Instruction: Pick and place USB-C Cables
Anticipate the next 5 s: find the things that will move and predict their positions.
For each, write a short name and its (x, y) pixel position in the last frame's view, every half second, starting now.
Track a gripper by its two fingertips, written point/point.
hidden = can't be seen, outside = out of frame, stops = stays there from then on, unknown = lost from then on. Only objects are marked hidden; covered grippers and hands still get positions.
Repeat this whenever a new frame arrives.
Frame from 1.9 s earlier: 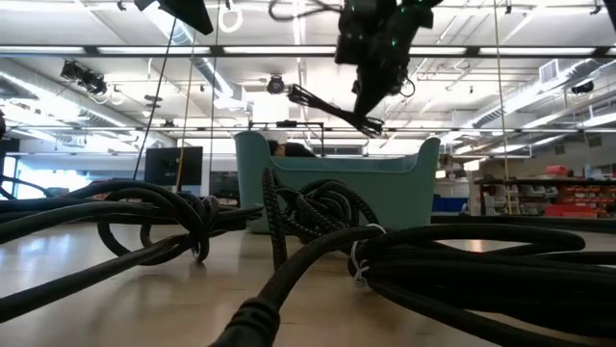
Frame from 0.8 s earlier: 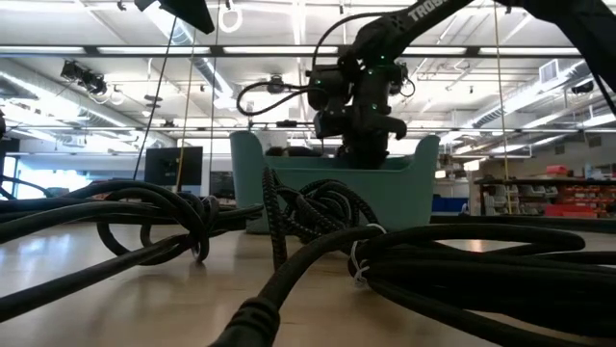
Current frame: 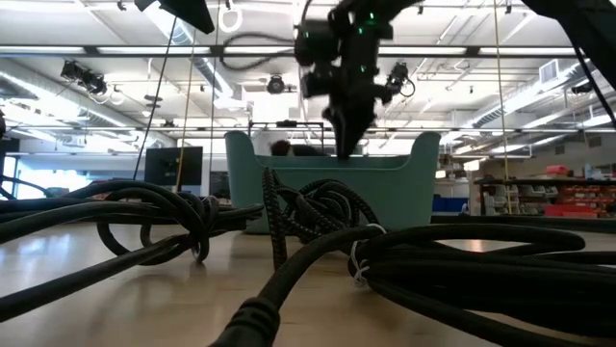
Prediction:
black knotted cable: (125, 229) (125, 229) (125, 229) (125, 229) (125, 229) (125, 229) (125, 230) (125, 230) (123, 233) (168, 185) (224, 121)
robot's left gripper: (210, 33)/(214, 31) (195, 62)/(199, 60) (168, 89)/(175, 88) (180, 55)/(187, 50) (194, 74)/(207, 62) (201, 158)/(258, 121) (150, 173)/(205, 150) (128, 227)/(190, 208) (139, 245)/(160, 240) (189, 172)/(198, 168) (248, 76)/(251, 73)
robot's right gripper: (347, 158)/(342, 159) (337, 80)/(336, 79) (380, 45)/(383, 43) (389, 44)/(392, 43) (400, 52)/(403, 51) (397, 50)/(400, 50) (394, 49)/(397, 49) stops

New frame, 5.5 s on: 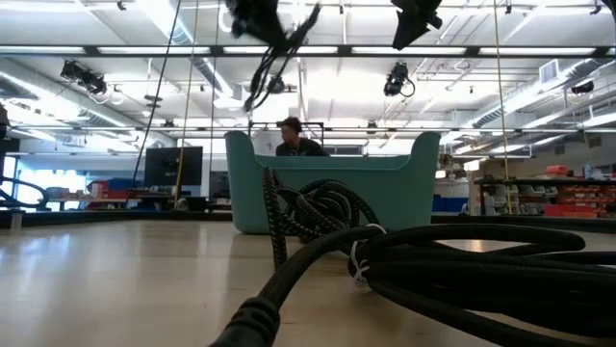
black knotted cable: (280, 58) (301, 89) (321, 120) (327, 126) (328, 125) (330, 132) (339, 141) (346, 146) hidden hidden hidden
robot's left gripper: (286, 53)/(288, 52) (326, 51)/(326, 49) (322, 122)/(322, 120) (324, 132)/(323, 130) (326, 130)/(324, 128) (326, 130)/(325, 128) (330, 152)/(329, 150) (334, 156)/(333, 153) (338, 162)/(334, 154) (308, 116)/(313, 113) (249, 33)/(258, 30)
robot's right gripper: (393, 49)/(397, 50) (403, 55)/(408, 56) (425, 63)/(431, 63) (426, 84)/(431, 84) (426, 101)/(432, 101) stops

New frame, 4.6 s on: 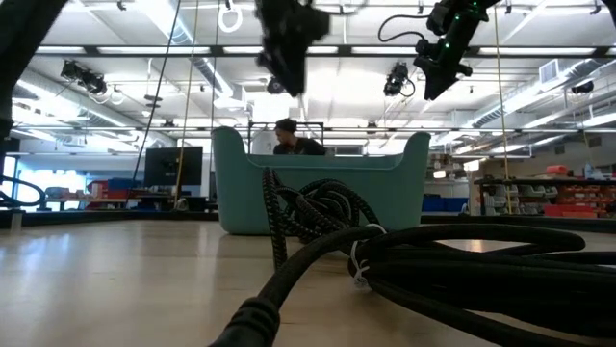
robot's left gripper: (297, 99)/(303, 96) (243, 18)/(253, 13) outside outside outside outside stops
robot's right gripper: (424, 99)/(430, 100) (422, 98)/(428, 98) (420, 96)/(425, 96) (382, 70)/(385, 77) (378, 22)/(376, 37) outside/(408, 11) outside outside outside/(522, 5) (565, 61)/(572, 106) outside

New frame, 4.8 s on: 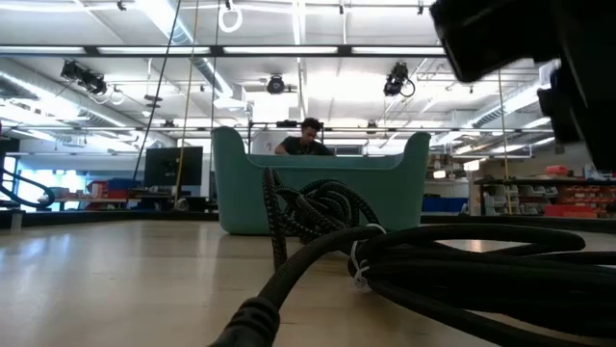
black coiled cable with white tie: (452, 281) (443, 283) (441, 283) (433, 283) (425, 282) (427, 282) (431, 278) (444, 258) (457, 238) (512, 203) (465, 121)
robot's right gripper: outside outside outside outside outside outside outside (512, 227)/(512, 228) (543, 161)/(543, 162) (604, 137)/(603, 138) (514, 65)/(514, 66)

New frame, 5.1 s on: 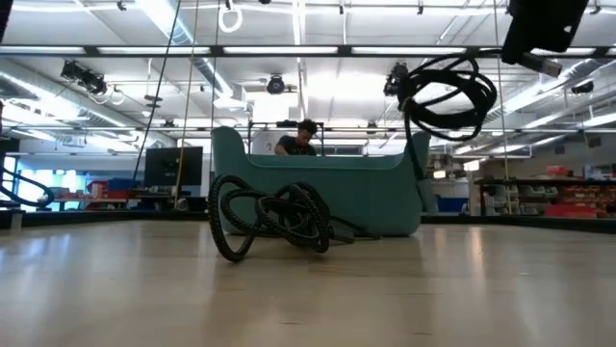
black coiled cable with white tie: (450, 103) (435, 81) (418, 36) (422, 46) (425, 55) (414, 48) (405, 44) (374, 56) (338, 63) (323, 65) (316, 70)
robot's left gripper: (265, 3)/outside (338, 47)/(359, 20) (345, 64)/(366, 37) (343, 60)/(366, 21) (370, 40)/outside (380, 48)/(406, 3) (388, 53)/(402, 33) (370, 56)/(371, 54) (328, 60)/(329, 58) (310, 67)/(311, 65) (305, 67)/(306, 66)
robot's right gripper: (510, 59)/(510, 60) (493, 39)/(493, 40) outside (471, 9)/(470, 10) (475, 15)/(475, 16) (470, 11)/(470, 11) outside/(456, 0) (411, 25)/(411, 25) (374, 47)/(374, 48) (328, 94)/(328, 94) (332, 77)/(334, 82)

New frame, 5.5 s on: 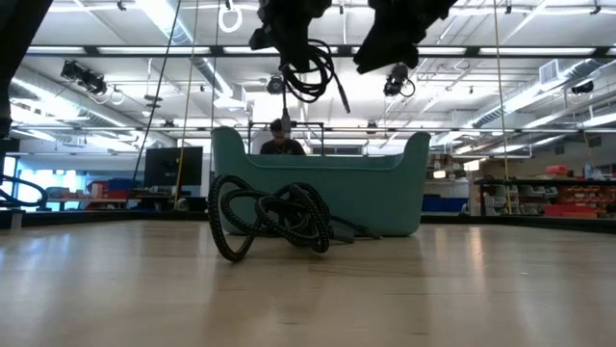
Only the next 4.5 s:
black coiled cable with white tie: (309, 74) (323, 115) (329, 130) (331, 150) (331, 167) (328, 170) (324, 174) (323, 173) hidden hidden
robot's left gripper: (303, 72)/(304, 71) (317, 113)/(317, 112) (325, 125)/(326, 123) (327, 168)/(327, 166) (327, 171)/(328, 170) (327, 173)/(327, 171) (320, 188)/(323, 181) (316, 183)/(319, 174) (345, 138)/(349, 132) (330, 131)/(336, 124)
robot's right gripper: (356, 65)/(359, 73) (377, 25)/(381, 36) (388, 28)/(391, 38) (388, 27)/(391, 39) (388, 29)/(391, 40) (387, 29)/(391, 40) (387, 29)/(391, 40) (387, 29)/(391, 40) (388, 29)/(391, 40) (391, 33)/(395, 44)

